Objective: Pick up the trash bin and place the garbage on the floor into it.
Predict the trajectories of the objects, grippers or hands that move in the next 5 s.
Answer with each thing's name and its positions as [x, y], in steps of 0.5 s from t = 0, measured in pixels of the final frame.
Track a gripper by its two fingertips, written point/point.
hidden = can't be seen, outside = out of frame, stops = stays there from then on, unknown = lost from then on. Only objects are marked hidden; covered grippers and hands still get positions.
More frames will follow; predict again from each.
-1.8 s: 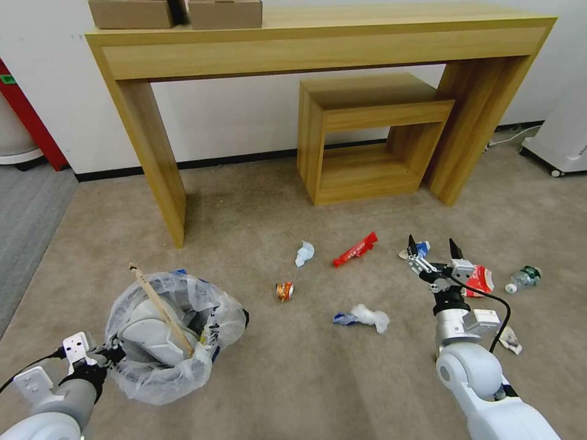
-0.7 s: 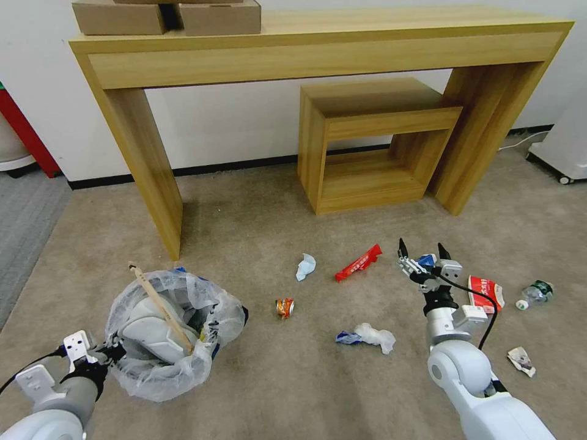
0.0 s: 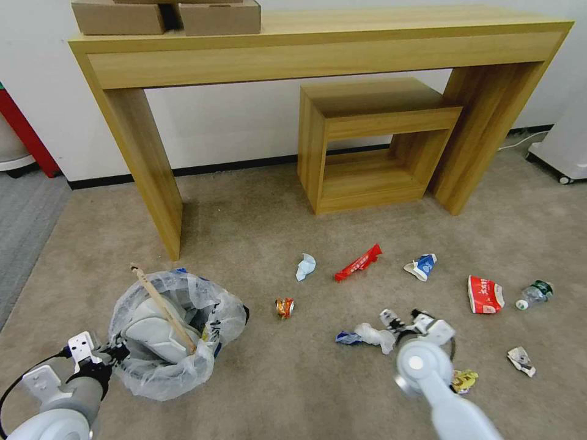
white and blue plastic wrapper: [368, 337] [368, 337] [368, 337] [368, 338] [358, 295] [348, 251] [282, 247] [213, 285] [184, 318] [176, 334] [180, 338]
robot's right gripper: [409, 339]/[383, 313] [388, 346]/[363, 322] [378, 344]/[355, 321] [379, 344]/[363, 329] [378, 327]/[375, 325] [367, 242]/[366, 242] [270, 246]/[270, 246] [191, 287]/[191, 287] [158, 335]/[158, 335] [171, 338]/[170, 338] [181, 338]/[161, 349]

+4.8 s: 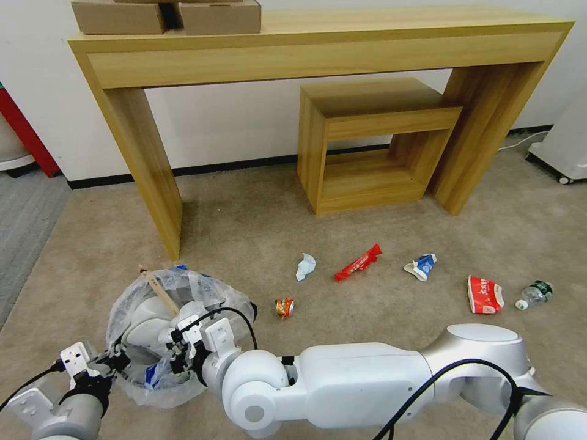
trash bin with plastic liner: [180, 336] [181, 337] [182, 337] [179, 336] [180, 335] [180, 331] [179, 328] [178, 328] [178, 329] [181, 324] [180, 324]
crushed orange can: [284, 308] [284, 308] [284, 308] hidden [284, 308] [284, 308] [284, 308] [284, 318] [283, 332] stops
crumpled yellow wrapper: hidden hidden hidden hidden hidden hidden [461, 382] hidden hidden hidden [476, 418]
robot's right gripper: [177, 339]/[167, 345] [186, 334]/[150, 354] [186, 326]/[139, 355] [198, 260]/[153, 279] [344, 203]/[311, 201] [415, 210]/[377, 208] [422, 216]/[383, 216] [421, 225]/[382, 224] [413, 226]/[375, 226] [370, 273]/[338, 263] [332, 324]/[301, 318]

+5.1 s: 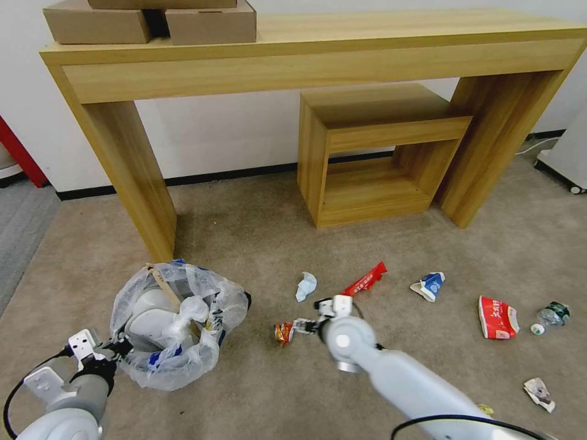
crushed orange can: [283, 333] [283, 333] [283, 333] [283, 333] [287, 314] [287, 263] [229, 227] [172, 301] [171, 312] [174, 320] [170, 337]
robot's right gripper: [323, 327]/[292, 323] [305, 331]/[275, 329] [300, 334]/[271, 333] [293, 332]/[269, 333] [290, 331]/[279, 331] [310, 252]/[299, 253] [232, 232]/[218, 238] [178, 305]/[160, 312] [178, 314]/[162, 320] [184, 319]/[164, 326] [200, 308]/[158, 324]

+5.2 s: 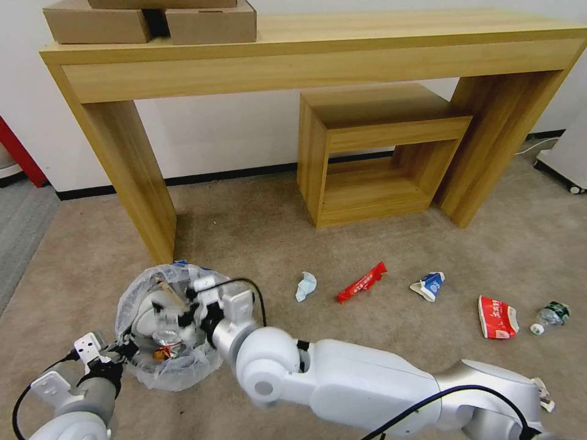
trash bin with plastic liner: [183, 325] [184, 325] [184, 324] [184, 324] [193, 330] [197, 337] stops
white and blue plastic wrapper: [190, 329] [191, 327] [192, 325] [194, 324] [200, 330] [205, 337] stops
crushed orange can: [167, 346] [166, 345] [166, 344] [165, 343] [171, 348] [174, 354] stops
robot's left gripper: [134, 328]/[134, 328] [131, 325]/[131, 325] [128, 322]/[128, 322] [133, 322]/[134, 322] [142, 326]/[143, 326] [146, 329]/[146, 329] stops
robot's right gripper: [198, 287]/[153, 302] [249, 182]/[211, 183] [397, 150]/[364, 141] [458, 193]/[421, 184] [468, 216]/[428, 207] [472, 217]/[433, 208] [478, 224]/[436, 214] [486, 230]/[443, 220] [487, 234]/[443, 224] stops

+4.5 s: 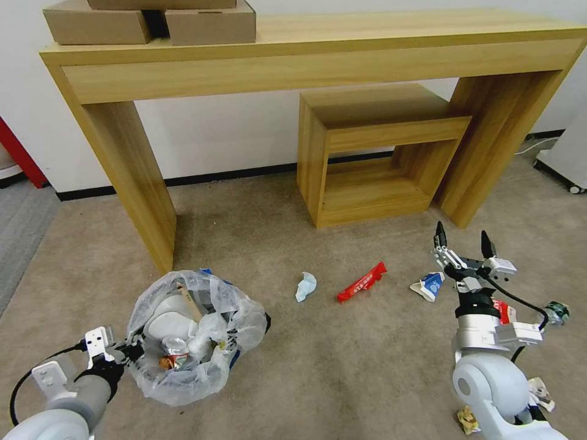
crumpled yellow wrapper: [476, 418] [476, 418] [476, 418] [476, 418] [476, 418] [476, 418] hidden hidden hidden [459, 367] [387, 329]
robot's right gripper: [486, 234]/[442, 224] [483, 234]/[439, 225] [480, 237]/[438, 227] [470, 285]/[439, 261] [481, 358]/[453, 323] [512, 414]/[483, 372] [488, 430]/[459, 391] [478, 426]/[457, 400] [475, 418]/[471, 413] [463, 344]/[463, 344] [387, 255]/[387, 255]

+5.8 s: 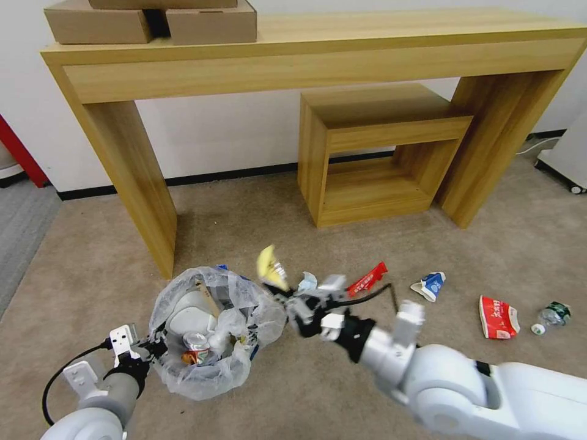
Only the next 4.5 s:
trash bin with plastic liner: [216, 332] [211, 335] [207, 337] [205, 336] [205, 334] [203, 333] [200, 333] [200, 330] [199, 327] [199, 323]
white and blue plastic wrapper: [226, 333] [219, 337] [215, 339] [214, 337] [214, 335] [212, 333] [211, 331] [211, 328] [211, 325] [211, 321]
crushed orange can: [194, 349] [190, 353] [187, 355] [186, 353] [184, 352] [181, 351] [179, 350] [178, 347] [178, 344] [178, 341]
crumpled yellow wrapper: [272, 269] [235, 293] [207, 311] [198, 318] [194, 322] [194, 331] [194, 340] [194, 339] [194, 336] [194, 333]
robot's left gripper: [167, 325]/[167, 325] [158, 332]/[158, 332] [156, 331]/[156, 331] [154, 330]/[154, 330] [154, 329]/[154, 329] [155, 330]/[155, 330] [149, 329]/[149, 328] [144, 321]/[144, 321] [145, 317]/[145, 317] [147, 317]/[147, 317]
robot's right gripper: [264, 286]/[264, 286] [211, 314]/[211, 314] [205, 328]/[204, 328] [189, 335]/[189, 336] [204, 330]/[190, 338] [217, 304]/[181, 323] [277, 193]/[240, 202] [463, 171]/[419, 165] [483, 231]/[436, 223] [480, 256]/[434, 246]

